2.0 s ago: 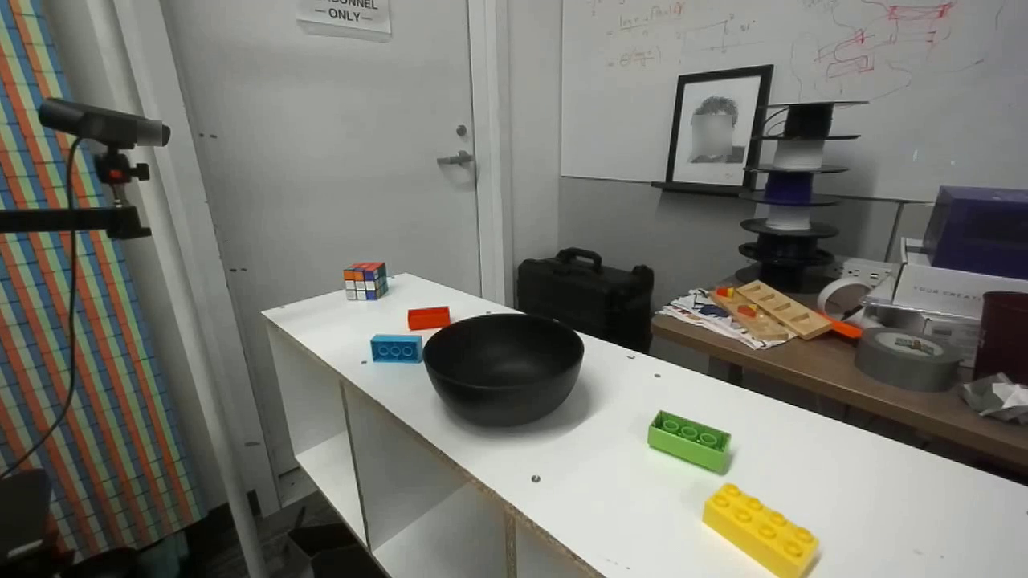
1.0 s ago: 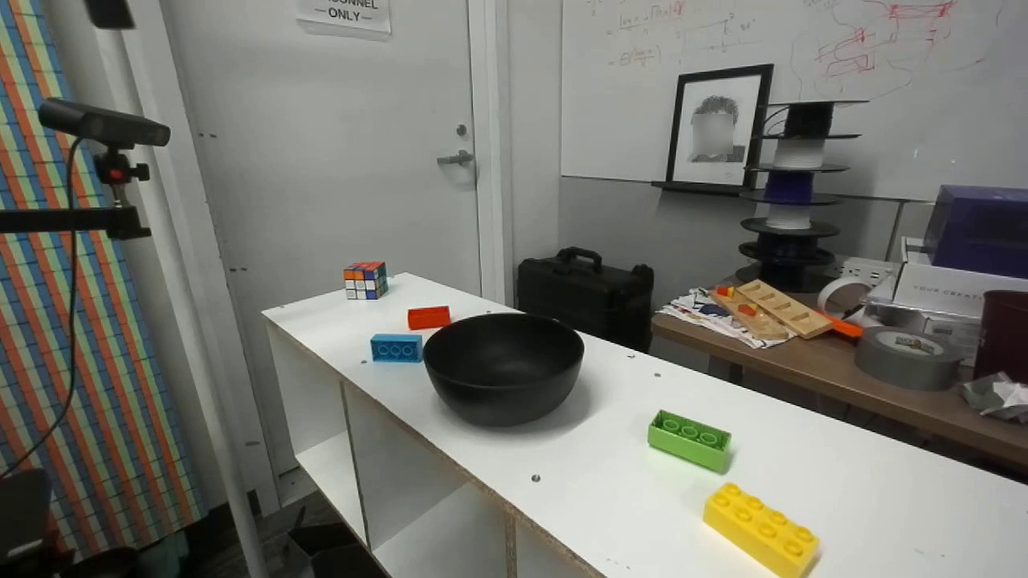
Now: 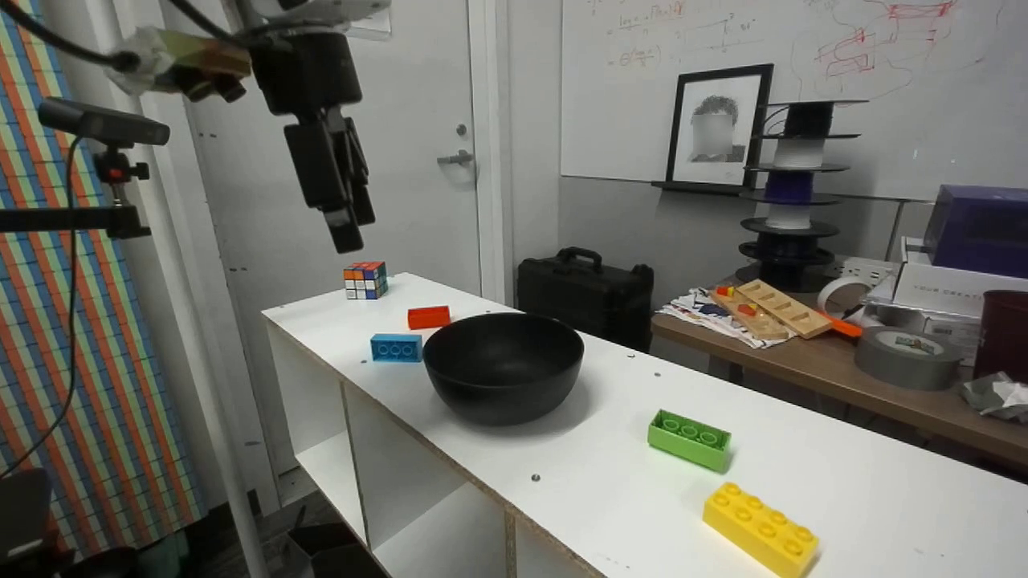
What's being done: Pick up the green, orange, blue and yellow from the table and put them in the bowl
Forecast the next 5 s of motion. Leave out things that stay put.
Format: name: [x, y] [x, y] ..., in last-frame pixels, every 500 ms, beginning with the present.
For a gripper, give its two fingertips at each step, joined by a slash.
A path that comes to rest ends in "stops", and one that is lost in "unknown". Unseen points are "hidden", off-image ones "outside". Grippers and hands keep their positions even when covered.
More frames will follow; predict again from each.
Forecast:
blue toy brick: [397, 348] [397, 348] [397, 348] [395, 344] [392, 340] [392, 339] [395, 336] [398, 332] [401, 332] [405, 338] [406, 294]
gripper: [354, 248]/[365, 225] [373, 326]/[387, 293] [376, 365]/[385, 335] [377, 352]/[381, 326] [368, 335]/[371, 311] [371, 323]/[374, 300] [380, 348]/[382, 324] [386, 347]/[386, 324] [389, 353]/[388, 330] [398, 359]/[397, 348] [388, 361]/[388, 355]

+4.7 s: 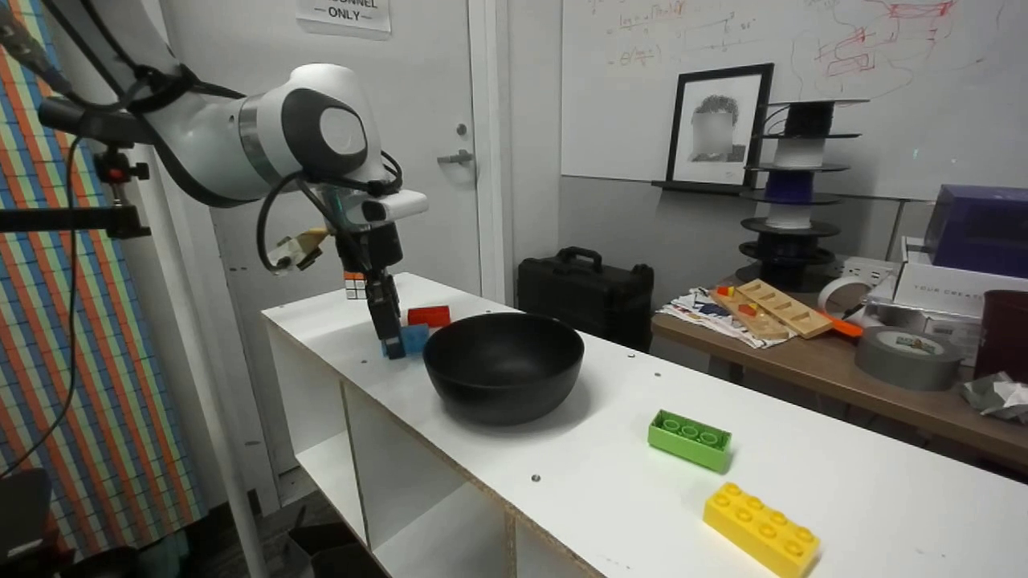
blue toy brick: [406, 340] [406, 271] [405, 202] [447, 238] [495, 290] [527, 336] [510, 366] [507, 374] stops
gripper: [398, 358]/[398, 350] [375, 348]/[375, 342] [390, 220]/[391, 218] [465, 221]/[467, 217] [487, 303]/[488, 296] [517, 358]/[516, 350] [487, 330]/[480, 316] [477, 316]/[469, 303] [470, 302]/[457, 297] [434, 297]/[414, 297] [435, 293]/[417, 279]

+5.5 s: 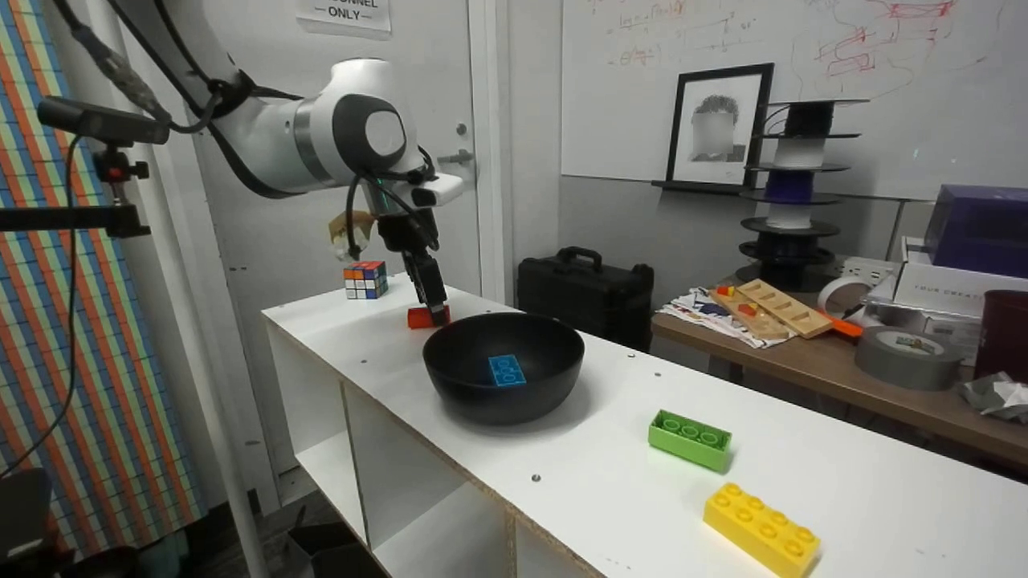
orange toy brick: [429, 318] [433, 302] [437, 286] [457, 276] [519, 307] [524, 358] stops
gripper: [440, 323]/[426, 303] [437, 330]/[426, 314] [433, 315]/[427, 308] [460, 274]/[456, 269] [541, 323]/[536, 315] [528, 372]/[517, 361] [571, 293]/[536, 288] [660, 276]/[630, 254] [713, 335]/[703, 286] [721, 425]/[720, 369] [701, 457]/[705, 402]

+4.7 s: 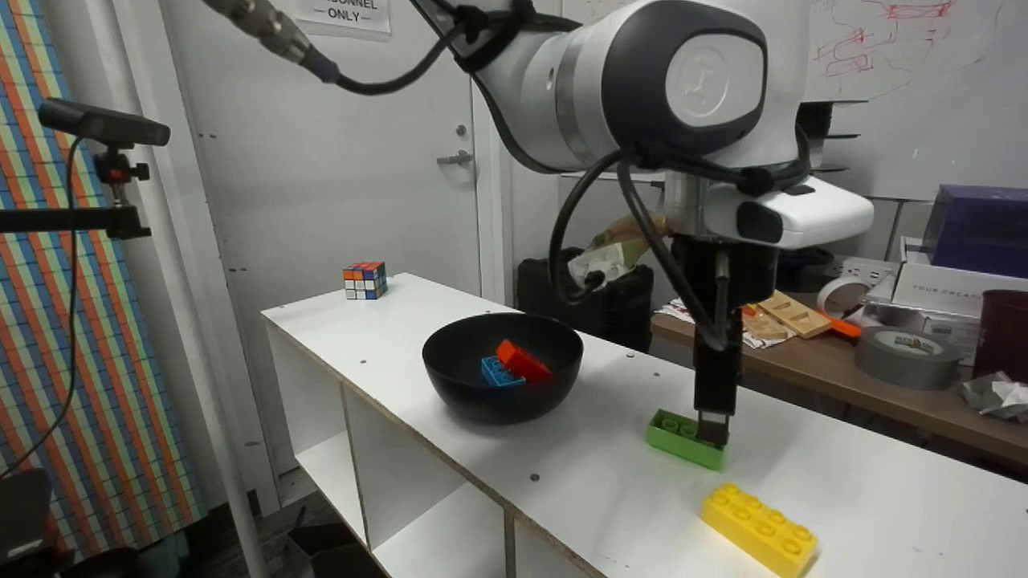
green toy brick: [689, 440] [688, 435] [667, 397] [598, 315] [527, 283] hidden hidden hidden hidden hidden hidden
gripper: [715, 441]/[716, 386] [698, 461]/[702, 413] [679, 432]/[680, 413] [607, 333]/[608, 319] [514, 287]/[515, 278] [528, 341]/[524, 323] [542, 310]/[526, 287] [653, 299]/[646, 259] [720, 370]/[730, 303] [716, 381]/[730, 314] [724, 442]/[753, 371]

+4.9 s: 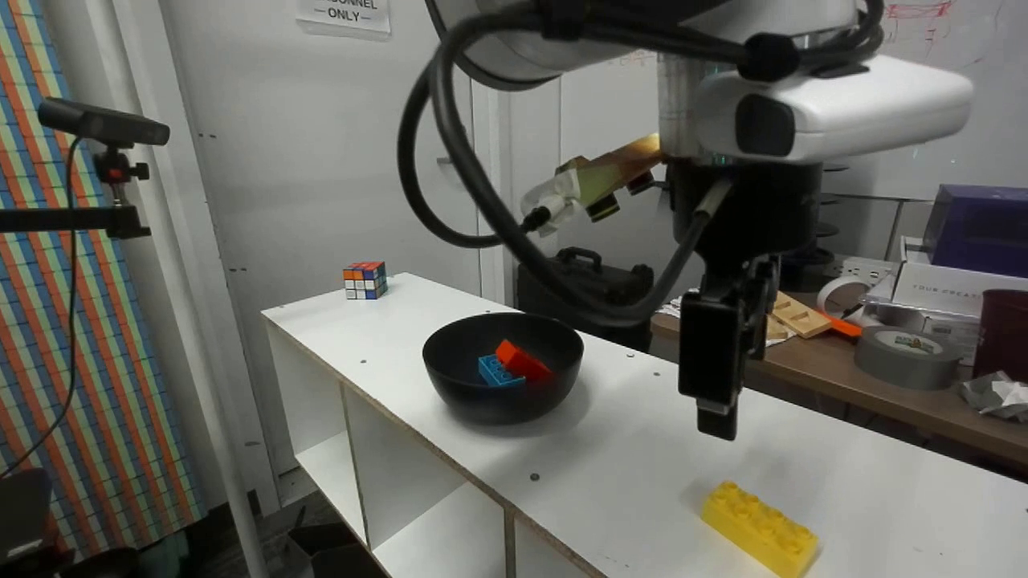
yellow toy brick: [760, 530] [760, 530] [760, 530] [760, 530] [761, 524] [745, 478] [689, 367] [558, 330] [493, 329] [479, 359] [480, 377]
gripper: [720, 435]/[747, 363] [746, 497]/[790, 431] [762, 554]/[808, 493] outside/[800, 522] [775, 571]/[794, 535] [781, 548]/[792, 524] [718, 394]/[728, 373] [570, 349]/[580, 330] [492, 343]/[501, 323] [487, 354]/[500, 317] [500, 325]/[515, 278]

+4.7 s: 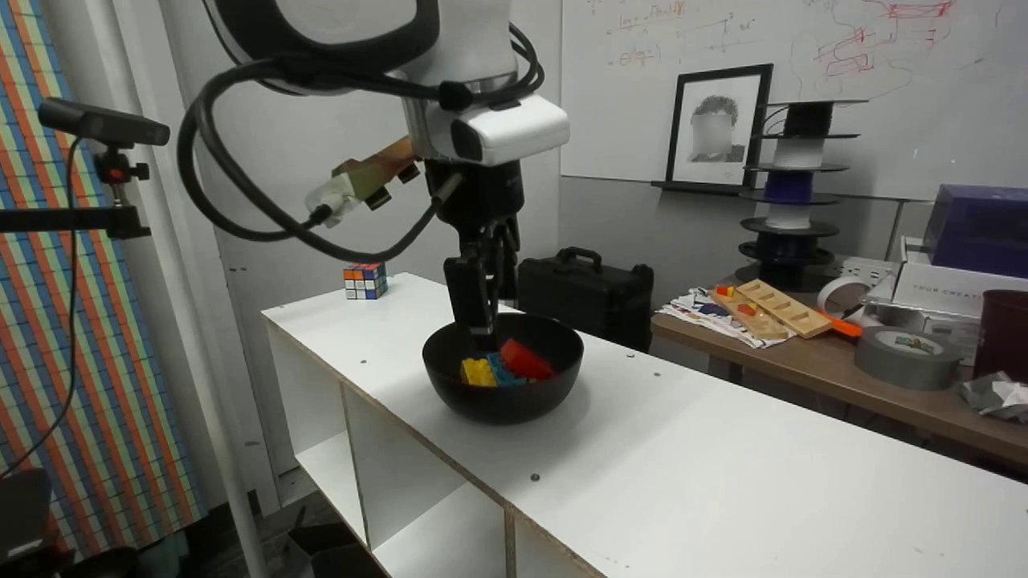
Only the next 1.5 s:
gripper: [491, 349]/[506, 303] [475, 320]/[492, 282] [341, 182]/[361, 195] [312, 106]/[289, 150]

